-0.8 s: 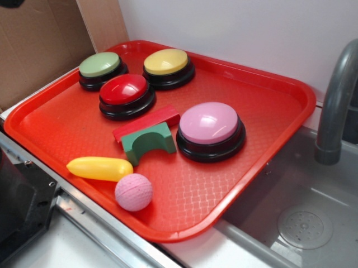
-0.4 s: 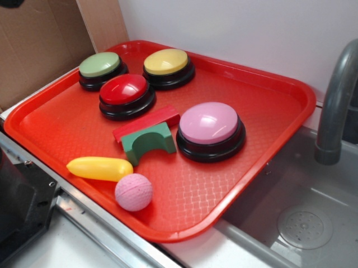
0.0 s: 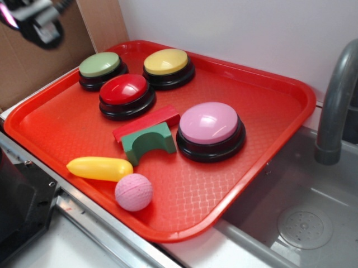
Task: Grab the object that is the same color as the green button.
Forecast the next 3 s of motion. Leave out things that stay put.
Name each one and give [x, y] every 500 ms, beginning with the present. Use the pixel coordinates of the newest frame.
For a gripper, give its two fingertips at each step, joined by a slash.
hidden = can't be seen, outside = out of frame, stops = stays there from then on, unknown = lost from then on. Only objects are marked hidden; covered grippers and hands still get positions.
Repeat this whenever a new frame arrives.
green arch block: [148, 142] [148, 142] [148, 142] [148, 143] [148, 145] [141, 138] [119, 102]
yellow toy banana: [100, 169] [100, 169] [100, 169] [100, 169] [99, 169] [95, 169] [92, 169]
robot's right gripper: [30, 27]/[56, 39] [101, 82]/[123, 101] [130, 112]/[154, 135] [136, 128]/[160, 151] [139, 141]/[153, 155] [139, 141]/[152, 153] [111, 97]/[128, 106]

